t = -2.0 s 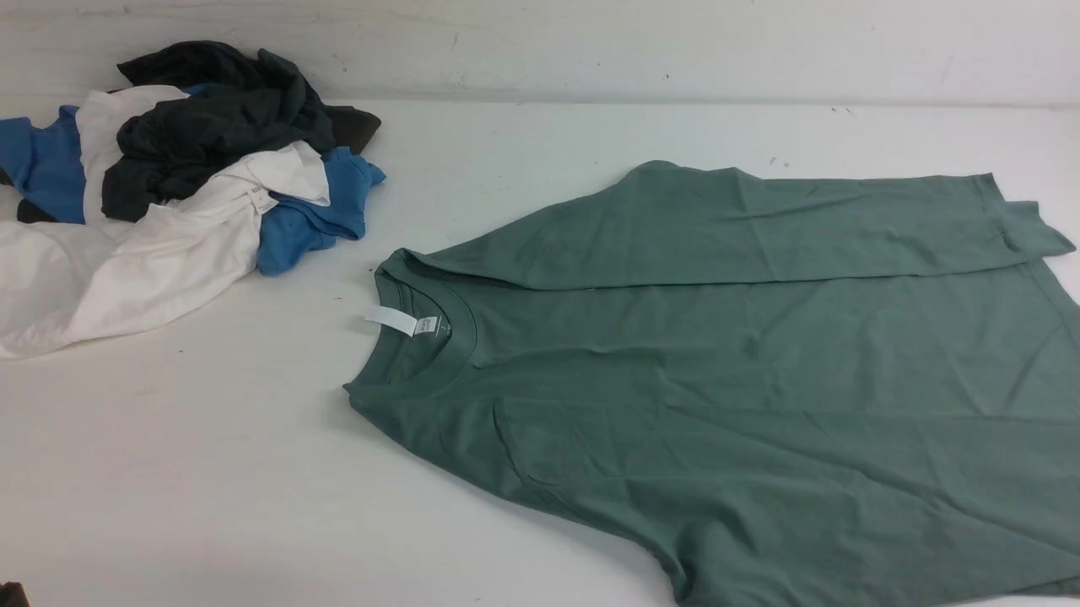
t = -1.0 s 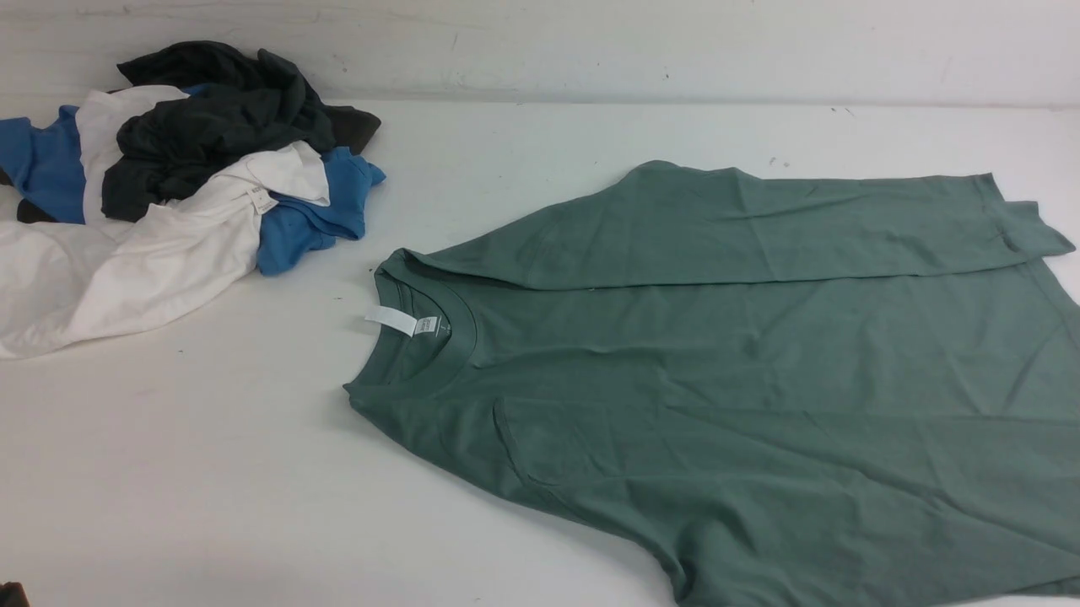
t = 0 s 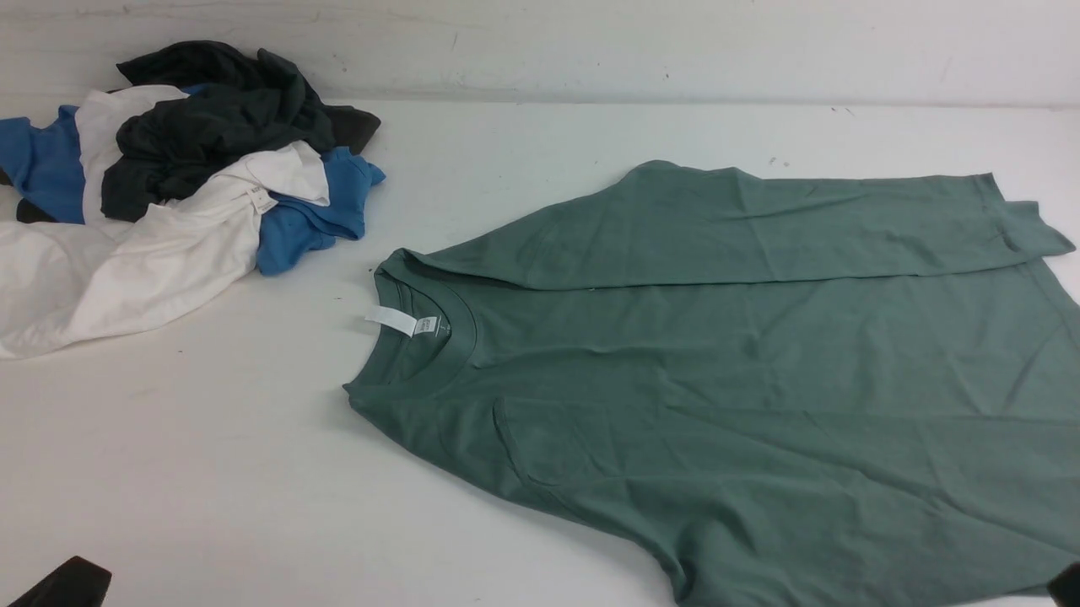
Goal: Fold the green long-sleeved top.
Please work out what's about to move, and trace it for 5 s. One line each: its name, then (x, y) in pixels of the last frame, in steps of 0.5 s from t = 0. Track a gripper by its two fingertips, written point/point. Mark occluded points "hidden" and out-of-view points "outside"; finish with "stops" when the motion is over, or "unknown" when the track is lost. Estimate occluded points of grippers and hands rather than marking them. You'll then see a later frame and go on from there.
robot's left gripper: (96, 578)/(96, 578) outside (226, 469)/(226, 469) outside (308, 597)/(308, 597) (308, 595)/(308, 595) (308, 592)/(308, 592) (307, 577)/(307, 577) (321, 547)/(321, 547) (318, 535)/(318, 535) (316, 521)/(317, 521)
robot's right gripper: (1077, 583)/(1077, 583) outside outside outside outside outside outside outside outside (1057, 251)/outside (1050, 200)/outside

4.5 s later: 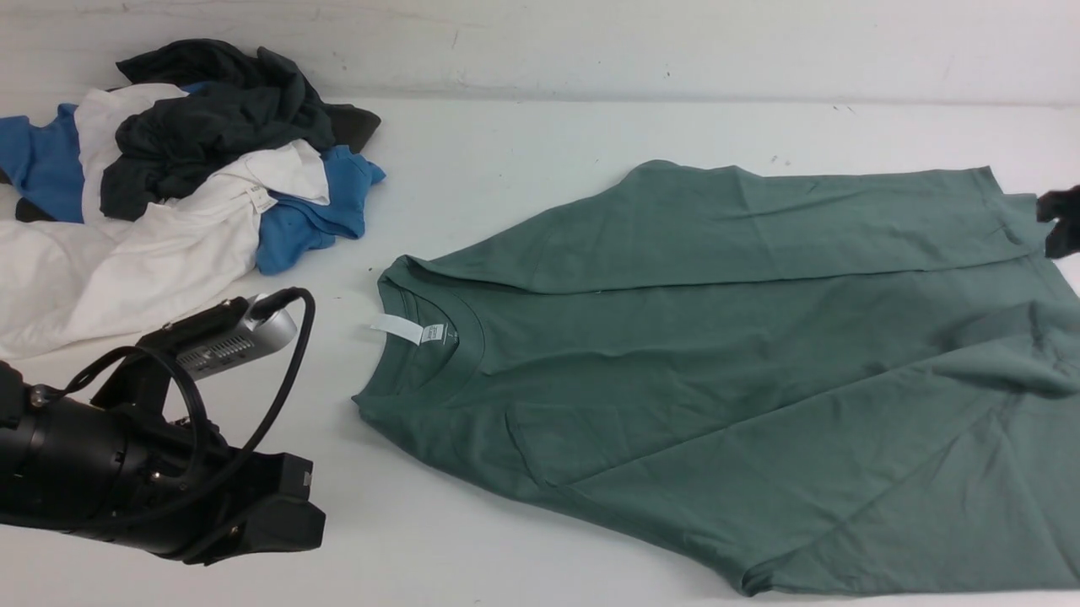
green long-sleeved top: (796, 379) (796, 379) (796, 379) (796, 379) (801, 377) (808, 375) (812, 376) stops
robot's left gripper: (318, 535)/(318, 535) (316, 521)/(317, 521) (317, 480)/(318, 480) stops
robot's right gripper: (1057, 251)/outside (1050, 200)/outside (1031, 227)/(1076, 239) (1030, 241)/(1056, 248) (1034, 240)/(1037, 241) outside (1077, 246)/outside outside outside outside outside

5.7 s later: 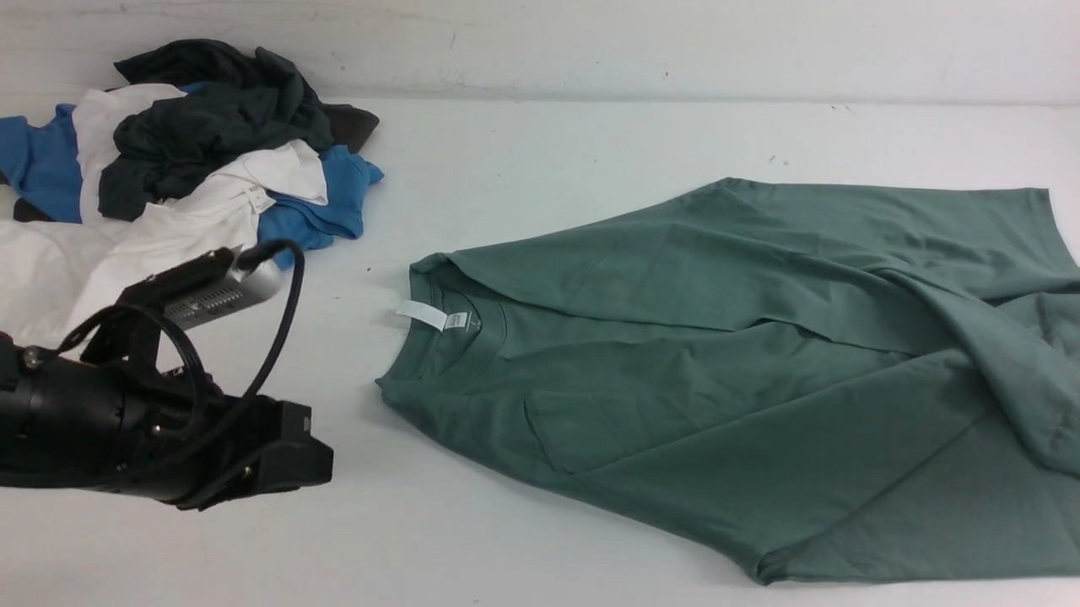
green long-sleeved top: (815, 376) (815, 376) (815, 376) (815, 376) (749, 389) (675, 403) (661, 408) (657, 425) (658, 429) (671, 384) (676, 367)
robot's left gripper: (307, 474)/(329, 470) (403, 466)/(437, 462) (385, 403)/(419, 401) (396, 422)/(428, 421) (375, 424)/(378, 423) (192, 392)/(195, 392) (192, 396)/(195, 395) (177, 436)/(181, 436) (119, 517)/(123, 517) (154, 364)/(158, 364) (209, 388)/(213, 387)
robot's right gripper: outside outside outside outside outside (1030, 601)/outside outside outside outside outside (989, 193)/(994, 194)

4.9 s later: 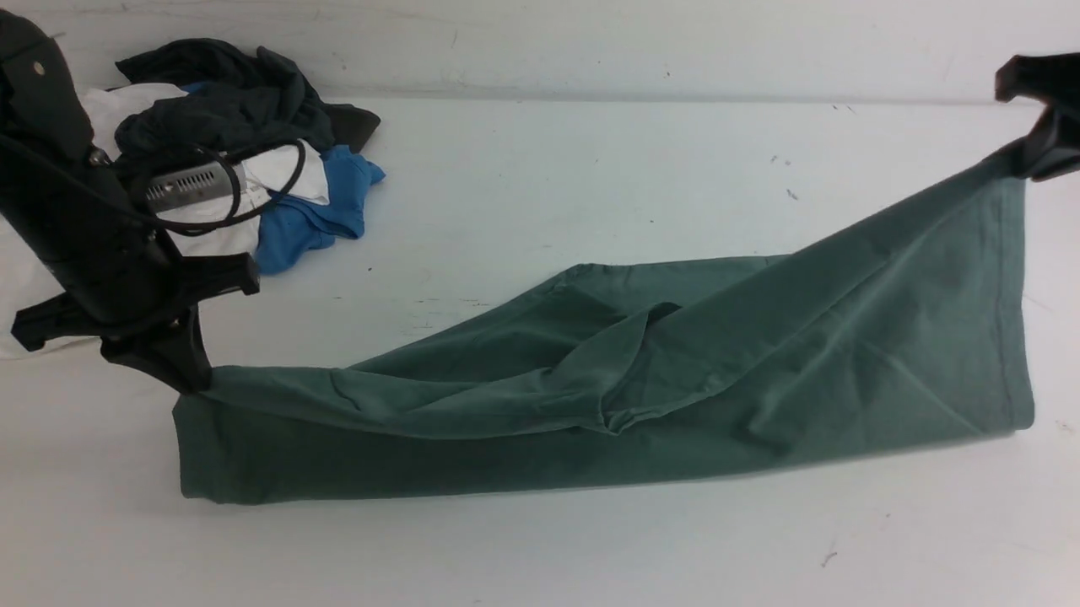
green long-sleeved top: (682, 366) (659, 369) (644, 371) (643, 371) (643, 371) (643, 371) (628, 366) (613, 360) stops
robot's left gripper: (195, 382)/(199, 381) (232, 350)/(234, 349) (186, 329)/(210, 322) (315, 211)/(320, 211) (547, 324)/(557, 330) (555, 320)/(593, 370) (572, 351)/(575, 354) (539, 229)/(541, 230) (466, 206)/(499, 219) (531, 288)/(531, 288) (365, 175)/(365, 175)
robot's right gripper: (1023, 167)/(1028, 168) (925, 248)/(930, 249) (907, 234)/(946, 242) (958, 131)/(964, 132) (1038, 431)/(1038, 431) (1016, 451)/(1016, 451) (1013, 444)/(1013, 444) (1000, 436)/(1000, 436) (1006, 440)/(1006, 440) (1006, 439)/(1006, 439) (1019, 429)/(1019, 429)

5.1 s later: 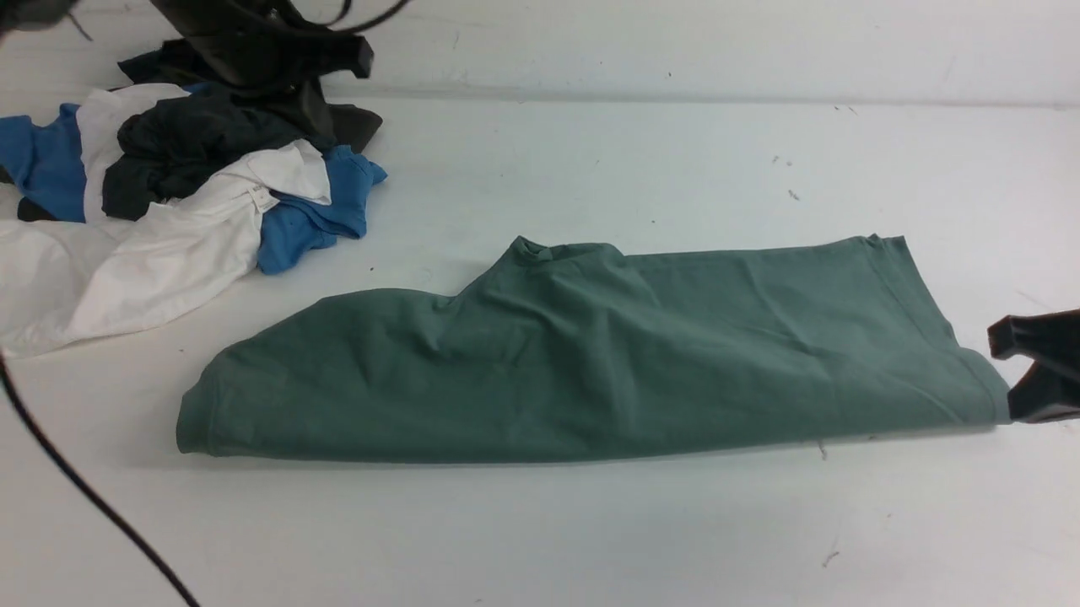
green long-sleeved top: (607, 356) (607, 356) (607, 356) (608, 357) (502, 369) (355, 388) (378, 400) (391, 407) (391, 403) (391, 400) (424, 396)
robot's left gripper: (321, 127)/(321, 127) (226, 366)/(227, 366) (165, 385)/(203, 386) (193, 422)/(267, 416) (181, 387)/(185, 387) (51, 195)/(55, 194) (467, 264)/(470, 264) (506, 324)/(540, 320) (317, 222)/(354, 221) (129, 377)/(132, 377) (168, 363)/(223, 357)
robot's right gripper: (1020, 407)/(1022, 407) (990, 419)/(1007, 423) (976, 418)/(994, 423) (975, 426)/(993, 431) (996, 484)/(1015, 488) (1041, 595)/(1063, 599) (1040, 577)/(1061, 581) (1038, 566)/(1059, 570) (1038, 566)/(1059, 571) (1024, 561)/(1045, 566) (1021, 560)/(1042, 565)

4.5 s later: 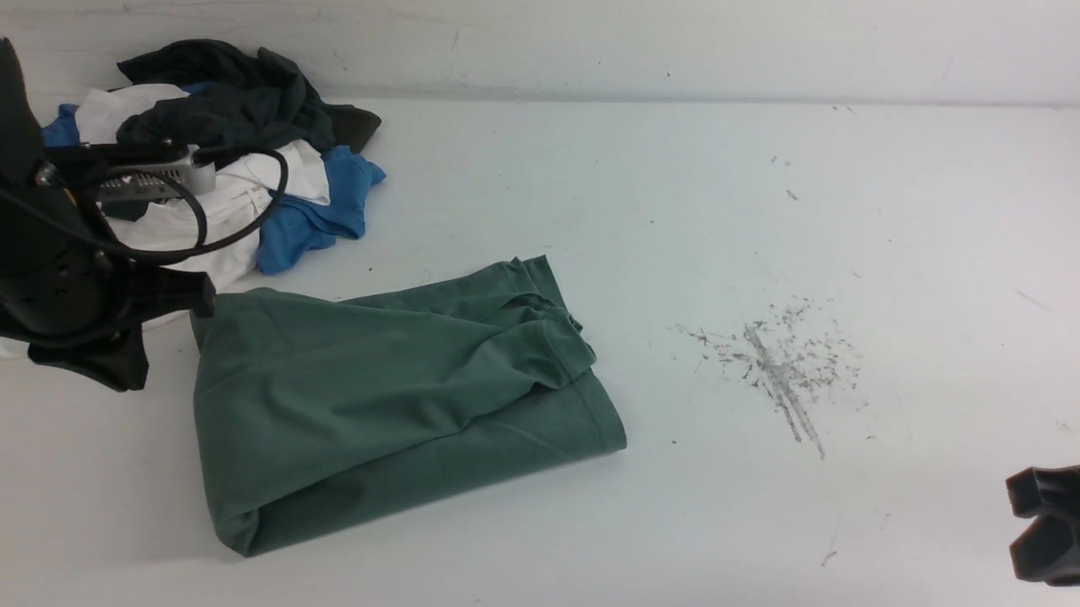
green long-sleeved top: (391, 400) (424, 396) (457, 391) (565, 388) stops
robot's left gripper: (129, 377)/(132, 377) (168, 363)/(223, 357) (285, 372)/(290, 372) (433, 294)/(441, 295) (386, 277)/(418, 282) (394, 273)/(411, 275) (398, 278)/(398, 278) (339, 258)/(339, 258) (273, 229)/(273, 229) (44, 400)/(44, 400) outside
robot's right gripper: (1024, 561)/(1045, 566) (1021, 560)/(1042, 565) (1021, 560)/(1042, 564) (1022, 561)/(1042, 565) outside outside outside outside outside stops

